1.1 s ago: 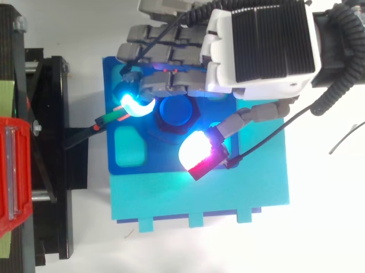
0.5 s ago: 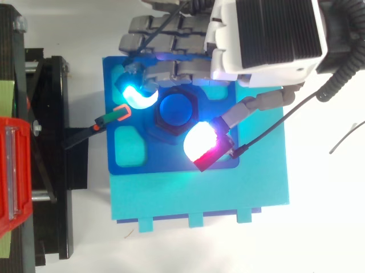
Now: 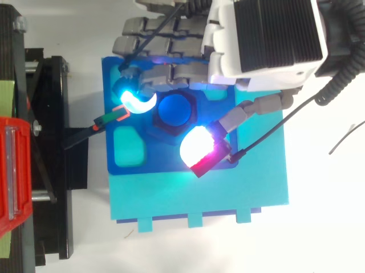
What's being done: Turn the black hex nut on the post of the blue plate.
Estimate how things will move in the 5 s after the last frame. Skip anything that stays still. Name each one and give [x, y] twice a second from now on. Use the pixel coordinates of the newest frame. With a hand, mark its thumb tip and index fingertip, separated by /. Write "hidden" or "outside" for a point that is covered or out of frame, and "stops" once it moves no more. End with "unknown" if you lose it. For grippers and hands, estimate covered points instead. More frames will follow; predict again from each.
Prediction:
five-fingered robot hand: [190, 152]/[137, 103] [200, 157]/[135, 115] [197, 159]/[132, 119] [191, 157]/[131, 122] [190, 157]/[132, 125] [190, 159]/[134, 127] [185, 162]/[133, 127] [184, 163]/[131, 128] [182, 161]/[130, 129] [182, 155]/[131, 125] [182, 153]/[133, 124]

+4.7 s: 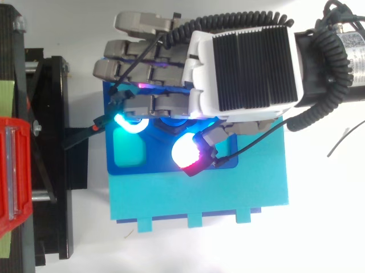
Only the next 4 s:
five-fingered robot hand: [182, 154]/[132, 124] [181, 152]/[134, 124] [181, 151]/[136, 124] [182, 151]/[136, 124] [182, 151]/[137, 125] [183, 152]/[137, 125] [192, 178]/[128, 134] [266, 195]/[177, 124] [343, 194]/[244, 110]

